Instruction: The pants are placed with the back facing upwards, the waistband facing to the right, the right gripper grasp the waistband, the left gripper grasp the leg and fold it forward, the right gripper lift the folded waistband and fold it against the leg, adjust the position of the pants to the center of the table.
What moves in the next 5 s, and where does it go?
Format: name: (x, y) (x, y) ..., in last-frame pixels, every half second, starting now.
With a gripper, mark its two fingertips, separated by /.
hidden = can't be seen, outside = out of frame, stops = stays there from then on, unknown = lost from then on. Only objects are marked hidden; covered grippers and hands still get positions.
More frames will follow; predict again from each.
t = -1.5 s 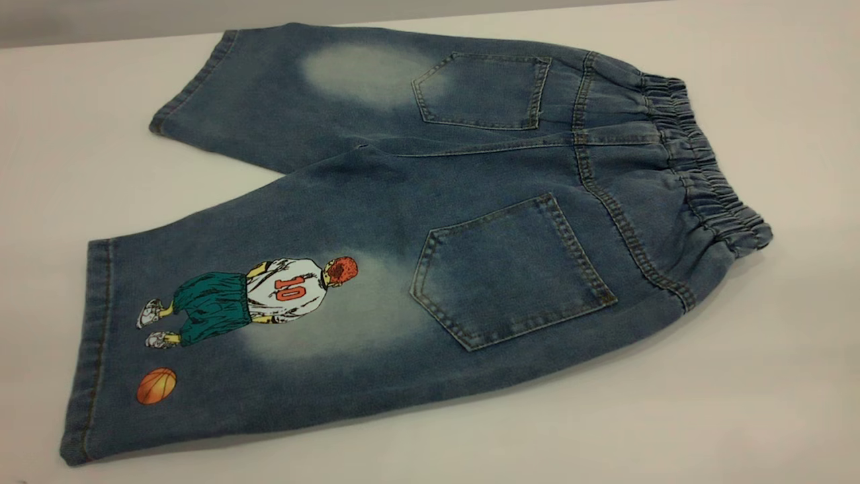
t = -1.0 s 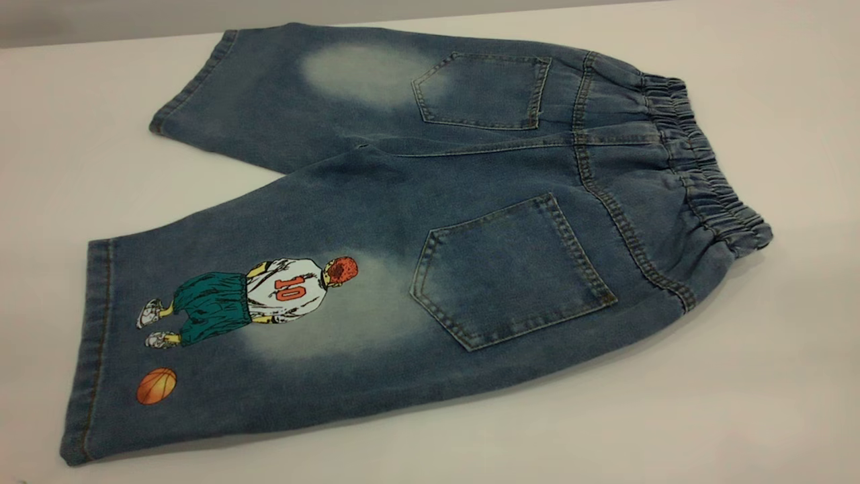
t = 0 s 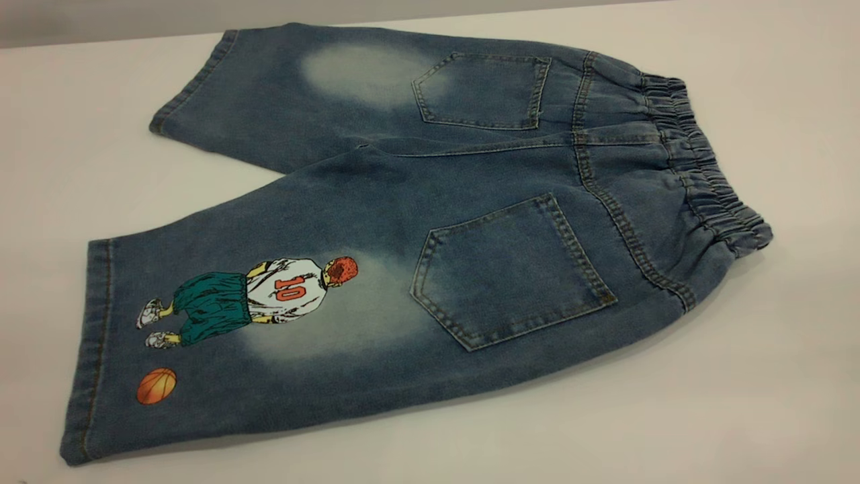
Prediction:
left gripper: outside outside outside outside (19, 51)/(16, 51) (42, 58)/(39, 59) (65, 66)/(61, 67) (74, 69)/(70, 70) stops
right gripper: outside outside outside outside outside outside (754, 202)/(789, 230) (746, 204)/(781, 234) (733, 209)/(768, 241) (721, 213)/(755, 248) (714, 217)/(748, 252)

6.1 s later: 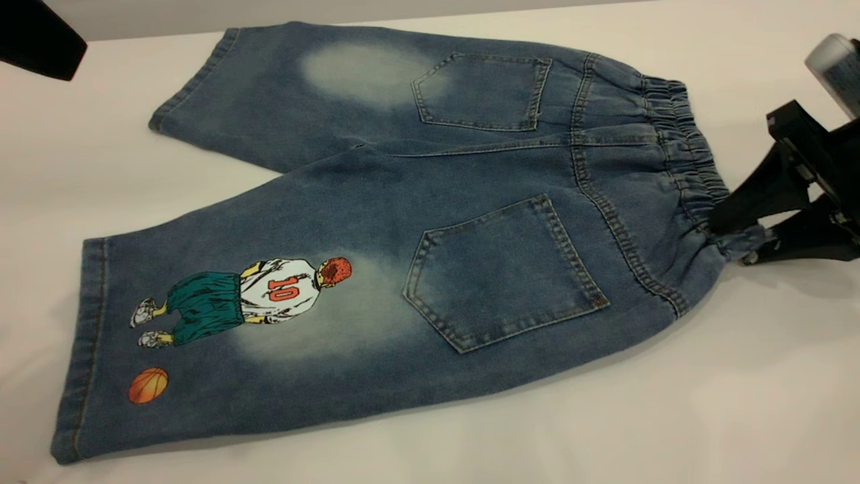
left gripper: (73, 78)/(69, 79) (77, 128)/(72, 130) (81, 178)/(76, 181) (95, 236)/(89, 240) (146, 319)/(139, 323) (196, 365)/(189, 369) (213, 391)/(205, 396) (185, 427)/(173, 434) (156, 463)/(142, 471) (165, 467)/(151, 474) (169, 478)/(153, 483)
right gripper: (709, 223)/(742, 257) (711, 194)/(739, 220) (713, 165)/(736, 184) (714, 137)/(733, 151) (711, 119)/(730, 135) stops

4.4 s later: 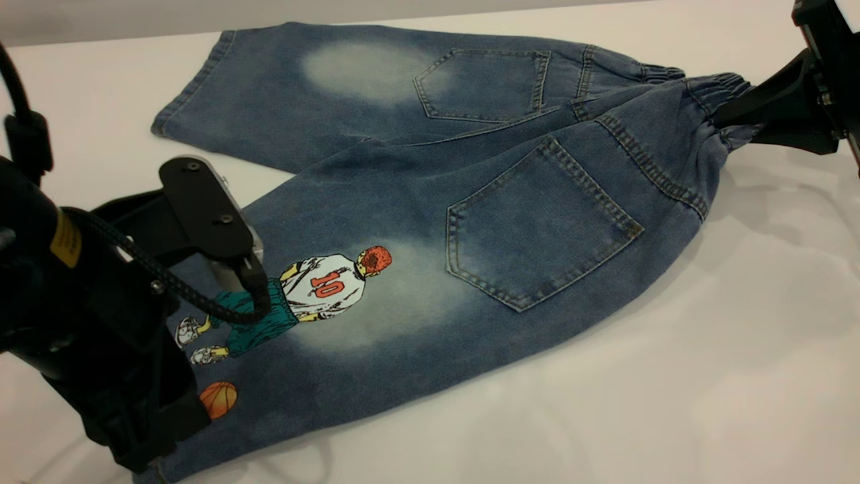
blue denim pants: (413, 226) (413, 226) (413, 226) (413, 226) (413, 226) (413, 226) (410, 231) (431, 218) (468, 198) (439, 132) (391, 81)
left gripper: (164, 464)/(150, 471) (168, 477)/(152, 482) (173, 479)/(157, 483) (177, 480)/(162, 483) (183, 479)/(168, 483) (178, 476)/(163, 481) (172, 472)/(159, 479) (169, 366)/(158, 374) (118, 231)/(110, 243) (76, 41)/(66, 53) outside
right gripper: (711, 118)/(730, 134) (711, 118)/(730, 134) (711, 118)/(730, 134) (711, 118)/(730, 134) (711, 118)/(730, 134) (710, 117)/(728, 133) (704, 112)/(723, 128) (716, 121)/(737, 138) (754, 136)/(778, 152) (763, 120)/(786, 136) (757, 67)/(778, 89)

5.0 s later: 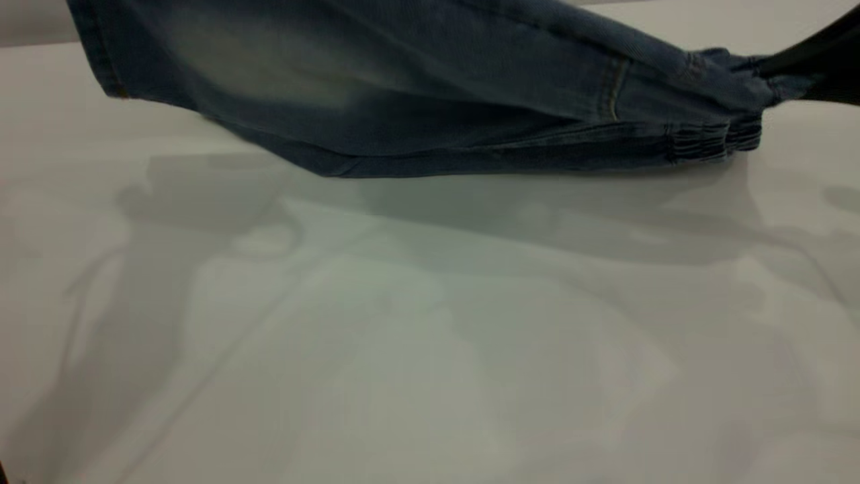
blue denim pants: (391, 81) (412, 83) (427, 85) (436, 84) (437, 83) (434, 83) (432, 83) (442, 95) (449, 102) stops
left gripper: outside outside outside outside (236, 17)/(103, 6) (235, 17)/(102, 6) (235, 17)/(101, 6) (234, 17)/(101, 7) (257, 15)/(123, 9) (316, 23)/(176, 16) (318, 23)/(179, 16)
right gripper: (757, 67)/(778, 89) (762, 49)/(784, 70) (754, 50)/(775, 70) (746, 59)/(765, 77) (747, 50)/(762, 77) (748, 29)/(756, 78) (744, 21)/(754, 76) (736, 17)/(747, 74) (739, 55)/(762, 103) (745, 84)/(776, 121) (720, 71)/(770, 148)

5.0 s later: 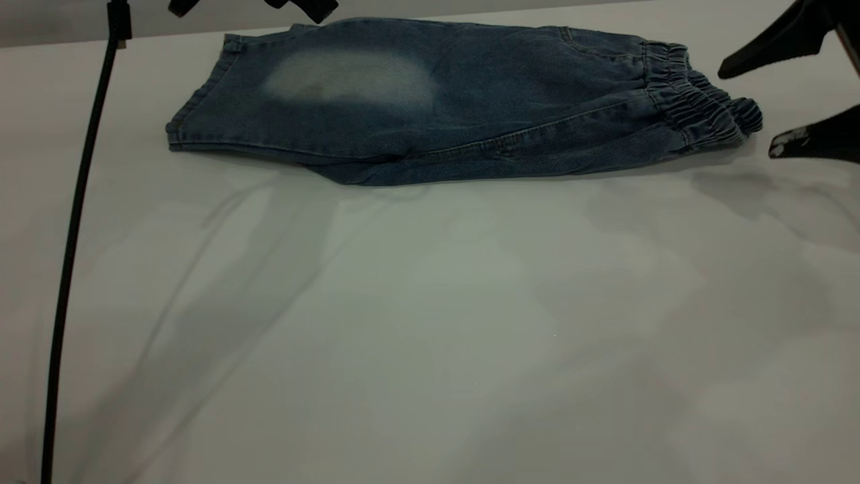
blue denim pants: (449, 102) (449, 102) (449, 102) (449, 101) (448, 101) (444, 101) (433, 98) (444, 93) (486, 111) stops
left gripper: (318, 23)/(179, 16) (317, 11)/(176, 5) outside outside outside (347, 5)/(198, 5) (397, 76)/(387, 74) (463, 152)/(452, 153) (532, 166)/(522, 168) (480, 120)/(471, 124) (427, 110)/(419, 115)
right gripper: (720, 71)/(770, 148) (689, 77)/(723, 155) (682, 88)/(712, 163) (687, 76)/(713, 149) (684, 76)/(705, 143) (695, 93)/(709, 123) (685, 56)/(701, 72) (692, 0)/(707, 0) outside outside outside

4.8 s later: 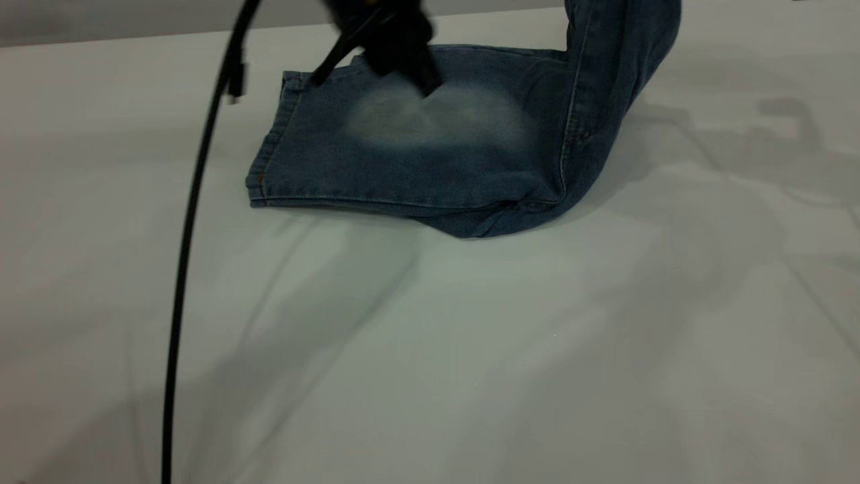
blue denim pants: (489, 113) (481, 114) (484, 120) (493, 131) (483, 139) (445, 156) (408, 174) (405, 170) (397, 170) (389, 178) (391, 180)
left gripper: (434, 91)/(426, 95) (417, 138)/(408, 144) (433, 174)/(424, 181) (469, 189)/(460, 197) (477, 192)/(468, 200) outside outside outside outside outside outside
right gripper: outside outside outside outside outside outside (346, 34)/(358, 51) (344, 40)/(355, 55) (317, 23)/(351, 48) (258, 7)/(322, 47) (167, 5)/(249, 42)

